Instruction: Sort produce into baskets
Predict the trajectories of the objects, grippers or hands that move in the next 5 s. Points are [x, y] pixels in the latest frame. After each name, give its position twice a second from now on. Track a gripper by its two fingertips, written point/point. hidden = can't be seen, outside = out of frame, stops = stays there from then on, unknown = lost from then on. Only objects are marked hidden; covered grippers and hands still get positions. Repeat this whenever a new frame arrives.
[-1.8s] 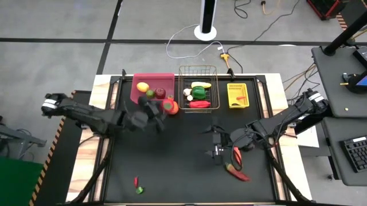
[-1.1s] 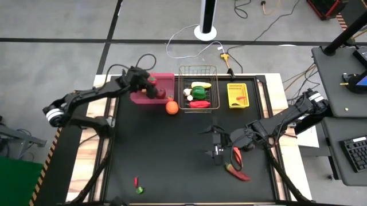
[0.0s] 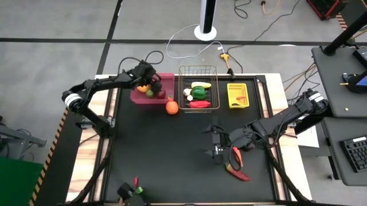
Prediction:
orange carrot: [238, 156] [238, 156] [238, 156] [238, 156] [238, 156] [238, 156] [238, 156] [238, 156] [237, 155] [231, 152] [209, 127]
left gripper: [148, 80]/[155, 89] [147, 80]/[157, 89] [150, 91]/[159, 104] [151, 112]/[159, 126] [149, 116]/[157, 129] [149, 116]/[157, 130] [150, 117]/[158, 131] [151, 117]/[158, 132] [151, 117]/[158, 132] [151, 117]/[158, 132] [150, 123]/[158, 137]
right gripper: [201, 132]/[205, 152] [201, 132]/[205, 152] [205, 133]/[210, 151] [218, 140]/[224, 157] [231, 145]/[233, 160] [235, 146]/[235, 160] [237, 148]/[234, 158] [239, 149]/[233, 156] [237, 149]/[232, 154] [231, 147]/[226, 152] [210, 123]/[206, 129]

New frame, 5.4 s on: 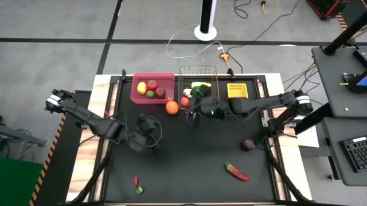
orange carrot: [189, 103] [193, 89] [198, 94] [198, 97] [197, 100] stops
left gripper: [149, 128]/[157, 142] [151, 132]/[161, 144] [159, 131]/[163, 144] [157, 136]/[161, 150] [155, 142]/[159, 156] [144, 161]/[148, 172] [135, 177]/[141, 183] [133, 181]/[141, 182] [134, 182]/[139, 182] [138, 180]/[141, 180] [155, 170]/[158, 172]
right gripper: [189, 100]/[188, 106] [194, 86]/[191, 93] [200, 91]/[197, 98] [199, 94]/[196, 100] [199, 97]/[196, 103] [199, 97]/[196, 104] [199, 96]/[196, 105] [200, 95]/[196, 106] [200, 95]/[196, 106] [201, 95]/[197, 106] [205, 96]/[204, 108]

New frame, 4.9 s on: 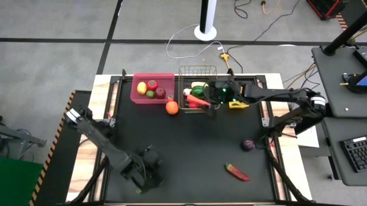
small red chili: hidden hidden [186, 142] [185, 142] [186, 141] [186, 141] [194, 137] hidden hidden hidden hidden
left gripper: [150, 174]/[153, 176] [176, 153]/[177, 156] [189, 141]/[189, 143] [187, 141]/[187, 142] [188, 140]/[188, 141] [188, 138]/[188, 141] [177, 126]/[180, 135] [175, 125]/[178, 135] [175, 125]/[178, 135] [175, 125]/[178, 135] [166, 131]/[169, 143]
right gripper: [205, 93]/[203, 105] [205, 107]/[206, 119] [193, 132]/[200, 144] [183, 135]/[191, 146] [183, 137]/[186, 144] [185, 140]/[186, 142] [199, 130]/[200, 132] [224, 102]/[225, 104] [236, 94]/[237, 96] [236, 92]/[238, 98] [233, 92]/[236, 100]

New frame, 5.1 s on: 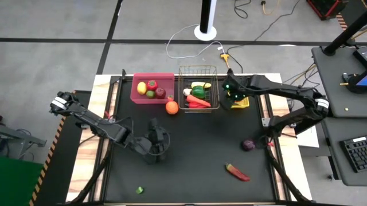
purple onion: [248, 145] [248, 145] [248, 145] [248, 145] [248, 145] [248, 145] [247, 145] [240, 142] [220, 138] [204, 137] [200, 139]
left gripper: [164, 133]/[167, 145] [161, 133]/[164, 146] [157, 134]/[162, 147] [156, 134]/[161, 148] [156, 134]/[161, 148] [156, 134]/[161, 148] [156, 134]/[161, 148] [160, 135]/[164, 148] [170, 137]/[171, 149] [176, 139]/[177, 151] [177, 137]/[178, 151]
right gripper: [233, 92]/[236, 100] [234, 103]/[237, 114] [235, 115]/[238, 128] [240, 130]/[242, 144] [246, 138]/[245, 152] [248, 140]/[246, 151] [248, 139]/[245, 151] [240, 137]/[238, 148] [220, 132]/[219, 144] [203, 131]/[203, 143] [198, 133]/[199, 145]

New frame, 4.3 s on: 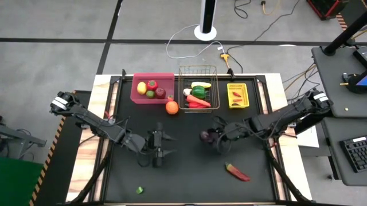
purple onion: [206, 137] [202, 138] [197, 139] [194, 141] [195, 139] [199, 131] [201, 128] [203, 124] [202, 124] [202, 124] [199, 122]
left gripper: [176, 140]/[176, 151] [177, 138]/[178, 151] [178, 137]/[179, 151] [180, 136]/[182, 152] [184, 132]/[186, 146] [188, 125]/[192, 136] [194, 121]/[199, 134] [200, 118]/[206, 131] [200, 119]/[205, 129] [200, 119]/[205, 129] [198, 117]/[202, 126]
right gripper: [205, 131]/[205, 142] [200, 132]/[200, 144] [195, 133]/[196, 146] [192, 135]/[193, 148] [194, 132]/[194, 145] [200, 124]/[196, 137] [203, 121]/[198, 133] [206, 118]/[200, 130] stops

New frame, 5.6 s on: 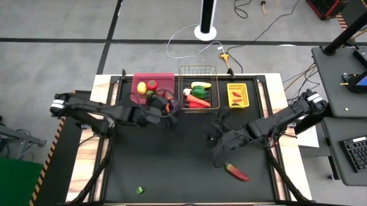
purple onion: [174, 105] hidden hidden hidden hidden hidden [188, 82] stops
left gripper: [173, 100]/[178, 109] [177, 92]/[183, 101] [182, 84]/[188, 93] [185, 78]/[192, 86] [184, 78]/[193, 87] [184, 80]/[193, 90] [177, 94]/[184, 106] [159, 120]/[165, 133] [147, 147]/[155, 157] [140, 174]/[151, 180] [135, 188]/[147, 192]
right gripper: [210, 114]/[202, 128] [213, 109]/[205, 123] [215, 105]/[208, 118] [217, 101]/[211, 114] [217, 101]/[211, 114] [216, 105]/[212, 118] [218, 123]/[217, 137] [229, 149]/[227, 162] [239, 165]/[232, 174] [239, 168]/[234, 175] [239, 169]/[235, 175]

